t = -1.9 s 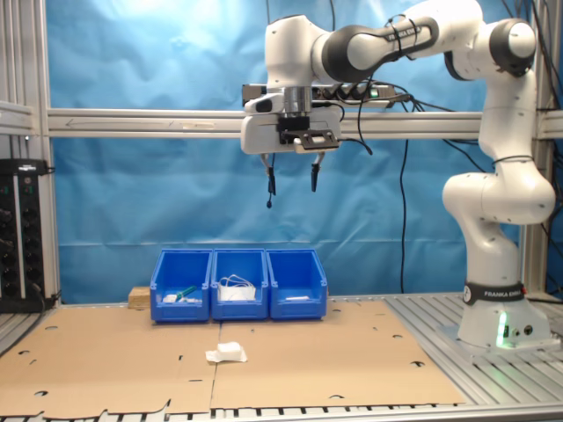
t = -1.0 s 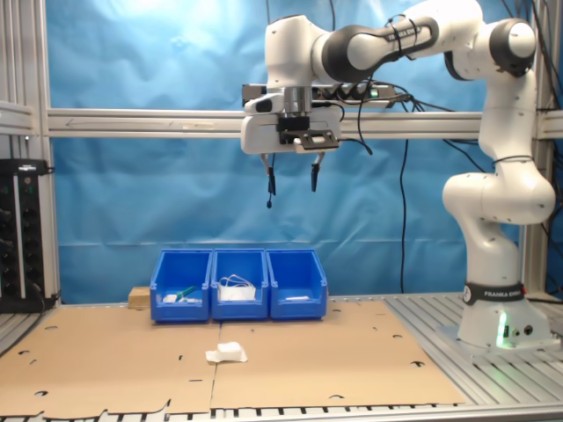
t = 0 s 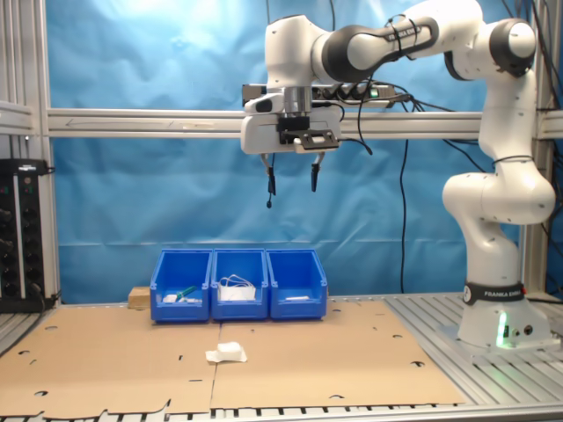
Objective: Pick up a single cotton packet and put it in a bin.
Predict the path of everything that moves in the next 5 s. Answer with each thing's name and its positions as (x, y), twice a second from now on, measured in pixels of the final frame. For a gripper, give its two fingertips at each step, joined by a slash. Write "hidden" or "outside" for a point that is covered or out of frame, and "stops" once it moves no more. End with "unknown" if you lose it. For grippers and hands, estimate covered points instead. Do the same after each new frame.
gripper: (275, 195)/(312, 192) (275, 195)/(312, 192) (275, 195)/(312, 192) (275, 195)/(312, 192) (275, 195)/(312, 192) (273, 201)/(311, 197) (256, 249)/(294, 244) (240, 289)/(277, 284) (212, 303)/(250, 300) (196, 320)/(234, 317) (195, 328)/(232, 325)

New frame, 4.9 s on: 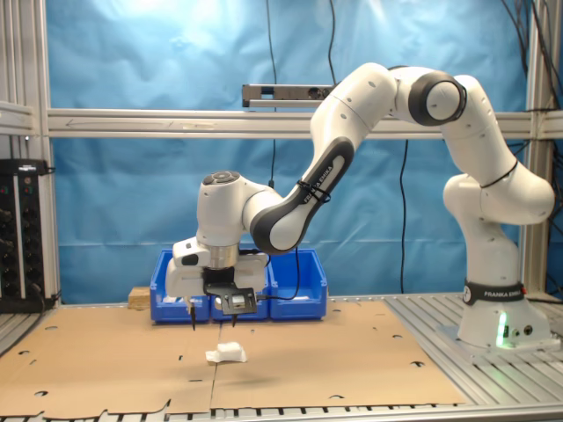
gripper: (195, 328)/(232, 325) (192, 324)/(229, 322) (208, 333)/(244, 330) (215, 345)/(251, 340) (217, 356)/(253, 352) (215, 355)/(251, 352) (213, 352)/(248, 350) (213, 353)/(248, 350) (213, 353)/(248, 350) (213, 353)/(248, 350) (221, 352)/(239, 351)

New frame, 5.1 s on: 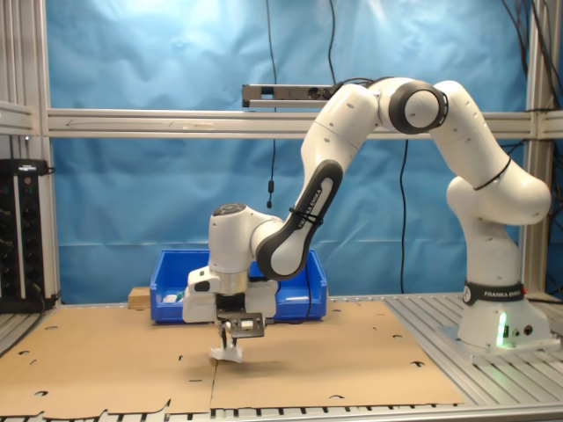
white cotton packet: (228, 353) (227, 353) (227, 346) (224, 319) (238, 275) (259, 263) (270, 251) (279, 244) (283, 242) stops
gripper: (225, 352)/(235, 351) (227, 351)/(231, 350) (227, 350)/(231, 349) (225, 319)/(230, 319) (239, 276)/(243, 276) (261, 263)/(266, 263) (270, 251)/(274, 251) (280, 244)/(283, 244) (286, 241)/(289, 241) stops

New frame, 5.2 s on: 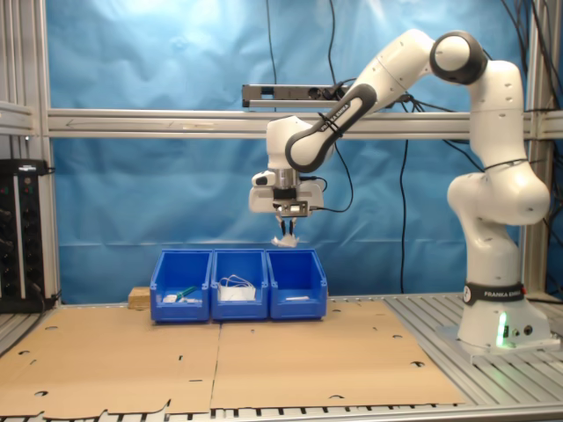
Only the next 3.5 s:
white cotton packet: (285, 241) (296, 262) (311, 291) stops
gripper: (286, 241)/(290, 241) (281, 241)/(296, 240) (275, 241)/(301, 240) stops

